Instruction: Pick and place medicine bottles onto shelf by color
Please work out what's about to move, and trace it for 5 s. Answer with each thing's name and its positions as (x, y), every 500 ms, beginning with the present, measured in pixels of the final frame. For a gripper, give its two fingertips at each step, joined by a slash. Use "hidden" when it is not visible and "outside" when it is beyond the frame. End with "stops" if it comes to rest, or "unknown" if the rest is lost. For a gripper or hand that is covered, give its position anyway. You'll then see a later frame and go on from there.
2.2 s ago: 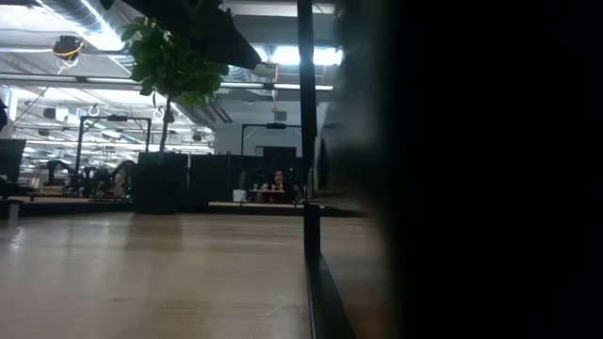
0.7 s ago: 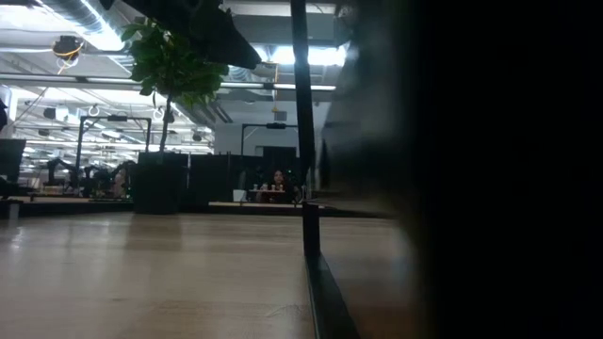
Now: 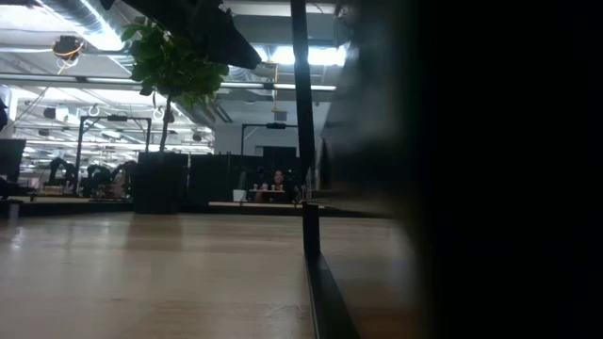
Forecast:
robot's left gripper: (257, 65)/(262, 60) (257, 65)/(262, 60) (257, 65)/(262, 60) (257, 65)/(262, 60) (257, 65)/(262, 60) (257, 65)/(262, 60) (257, 65)/(262, 60) (262, 55)/(262, 43) (255, 21)/outside (244, 0)/outside outside
robot's right gripper: (467, 196)/(480, 194) (454, 192)/(471, 192) (442, 186)/(460, 187) (445, 186)/(462, 185) (450, 186)/(462, 186) (448, 183)/(459, 182) (450, 145)/(459, 144) (464, 97)/(469, 101) (537, 67)/(536, 77) outside outside

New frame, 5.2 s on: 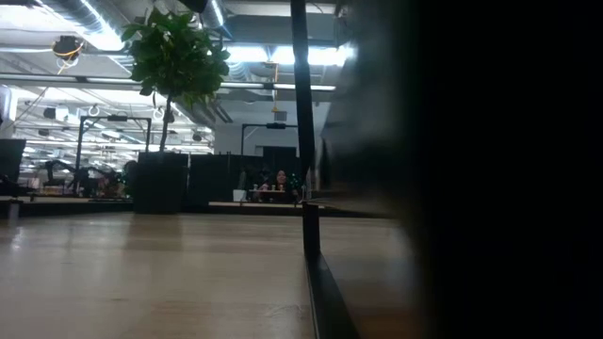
robot's left gripper: outside outside outside outside outside outside outside outside (125, 7)/(125, 7) (118, 3)/(118, 3) (118, 2)/(118, 2)

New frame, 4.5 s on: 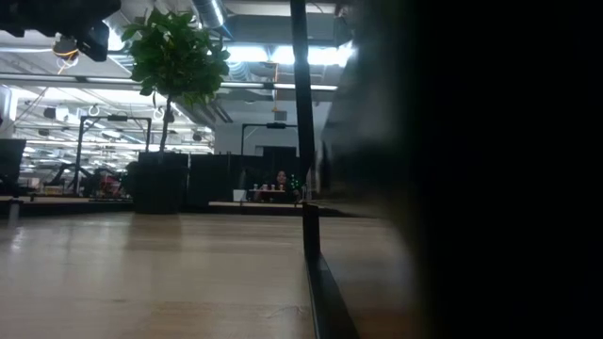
robot's left gripper: (118, 3)/(118, 3) (118, 2)/(118, 2) (118, 8)/(118, 8) (122, 12)/(122, 12) (122, 18)/(122, 18) (134, 55)/(134, 55) stops
robot's right gripper: outside outside outside outside outside outside outside (591, 3)/(589, 4) stops

